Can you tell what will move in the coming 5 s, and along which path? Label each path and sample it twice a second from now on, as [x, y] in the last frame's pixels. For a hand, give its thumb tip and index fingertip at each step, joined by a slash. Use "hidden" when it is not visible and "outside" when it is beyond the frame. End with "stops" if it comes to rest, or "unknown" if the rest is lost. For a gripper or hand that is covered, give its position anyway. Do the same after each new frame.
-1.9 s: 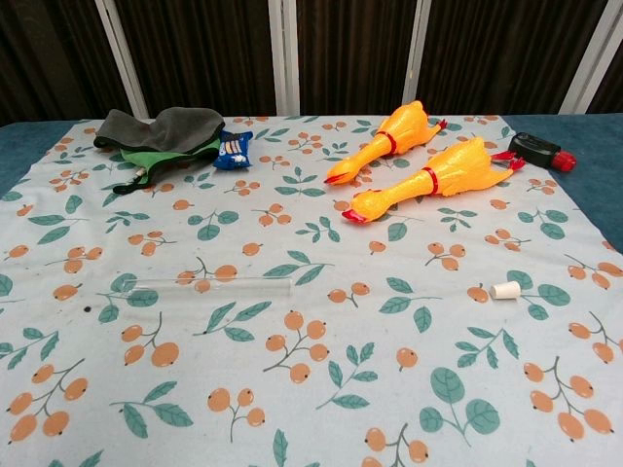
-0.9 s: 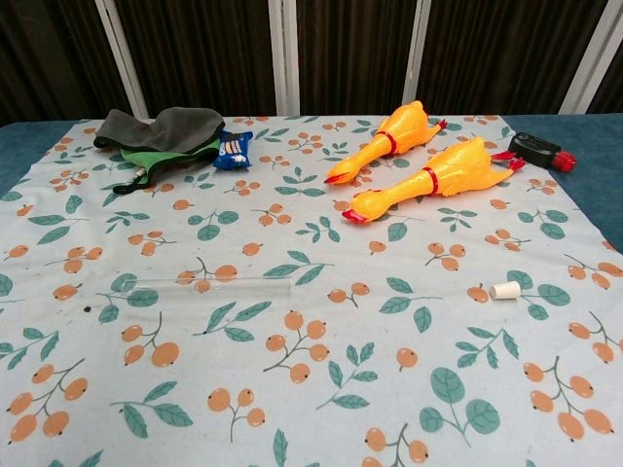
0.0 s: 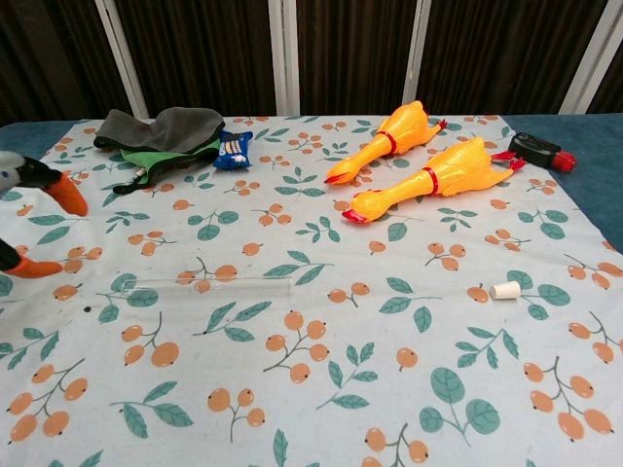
clear glass test tube: [207, 288] [207, 288] [207, 288] [208, 287] [211, 286] [214, 278] [212, 257] [204, 242] [187, 219] [173, 178] [174, 145]
left robot hand: [60, 268]/[83, 213] [146, 277]/[156, 243] [177, 296]/[183, 269] [191, 295]/[193, 273] [195, 293]/[196, 275] [199, 284]/[199, 267] [195, 266]/[195, 249] [186, 254]/[185, 235] [166, 233]/[166, 214] [149, 195]/[149, 176] [142, 165]/[143, 145]

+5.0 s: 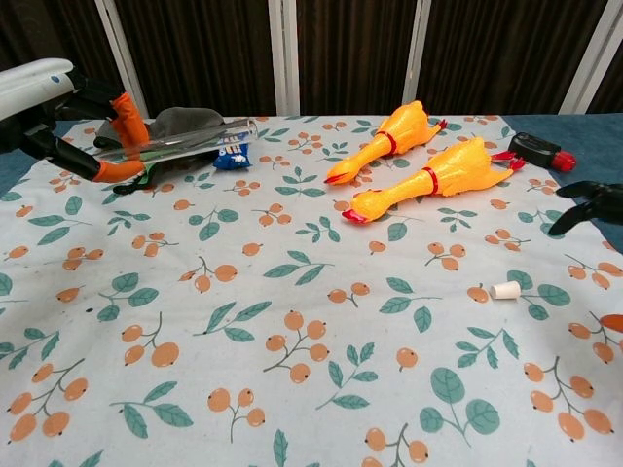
clear glass test tube: [174, 145] [175, 140] [178, 131] [180, 122] [177, 121] [176, 121] [180, 124] [191, 125] [227, 125] [273, 125] [296, 131]
white rubber stopper: [505, 290] [505, 290] [505, 290] [505, 290] [505, 290] [504, 290] [501, 284] [499, 255] [500, 152] [486, 95] [463, 72]
left robot hand: [142, 165]/[143, 145] [142, 161]/[144, 140] [144, 151]/[146, 130] [146, 143]/[147, 122] [144, 141]/[145, 120] [143, 141]/[144, 120] [147, 144]/[149, 124] [159, 144]/[161, 125] [204, 145]/[201, 127] [255, 148]/[249, 131] [281, 152]/[274, 138]
right robot hand: [602, 320]/[551, 233] [542, 313]/[509, 255] [526, 310]/[506, 275] [521, 301]/[505, 270] [516, 303]/[503, 277] [509, 301]/[498, 278] [506, 293]/[497, 275] [502, 263]/[495, 245] [504, 163]/[496, 143] [490, 107]/[482, 85] [467, 84]/[458, 62]

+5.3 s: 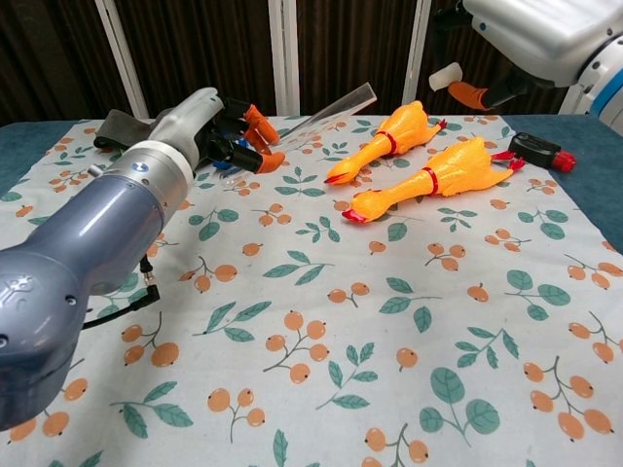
clear glass test tube: [298, 136] [288, 140] [289, 145] [295, 148] [300, 150] [306, 154] [312, 154] [317, 154] [321, 151] [326, 147] [331, 145]
white rubber stopper: [446, 77] [425, 86] [412, 88] [407, 90] [404, 94] [401, 98] [399, 101] [397, 100] [400, 99] [403, 95] [407, 91]
left robot hand: [283, 156]/[276, 142] [275, 158]/[267, 144] [277, 164]/[269, 151] [283, 168]/[274, 155] [288, 170]/[279, 159] [294, 174]/[286, 161] [301, 173]/[292, 161] [308, 172]/[298, 161] [313, 171]/[304, 159] [318, 168]/[309, 156] [324, 166]/[314, 153]
right robot hand: [450, 88]/[440, 66] [431, 97]/[420, 76] [418, 98]/[408, 78] [413, 101]/[402, 80] [409, 105]/[399, 85] [405, 108]/[395, 88] [404, 112]/[394, 91] [402, 111]/[392, 90] [405, 109]/[395, 88] [404, 108]/[391, 85] [402, 108]/[366, 44]

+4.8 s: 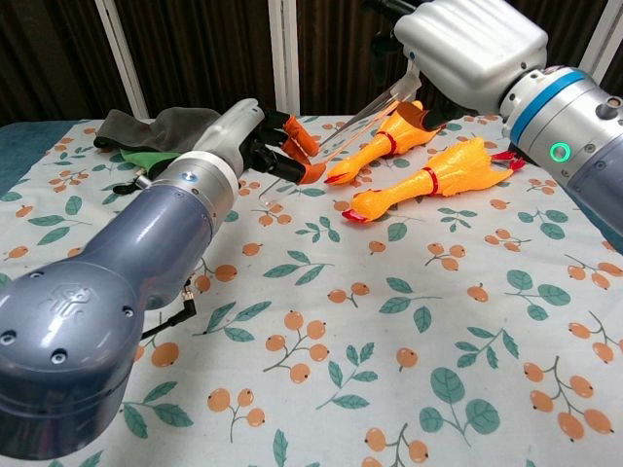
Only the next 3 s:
clear glass test tube: [333, 143] [319, 152] [302, 169] [281, 199] [249, 242] [247, 263] [247, 263]
white rubber stopper: [406, 88] [400, 122] [385, 174] [363, 205] [334, 241] [328, 245] [328, 245]
left robot hand: [325, 166]/[315, 154] [318, 168]/[309, 154] [306, 179]/[297, 164] [282, 209]/[275, 194] [241, 246]/[235, 227] [187, 240]/[188, 191] [108, 198]/[116, 115]
right robot hand: [399, 107]/[380, 80] [413, 113]/[363, 22] [432, 118]/[385, 31] [447, 114]/[402, 27] [454, 113]/[408, 26] [471, 122]/[429, 28] [534, 137]/[517, 32]

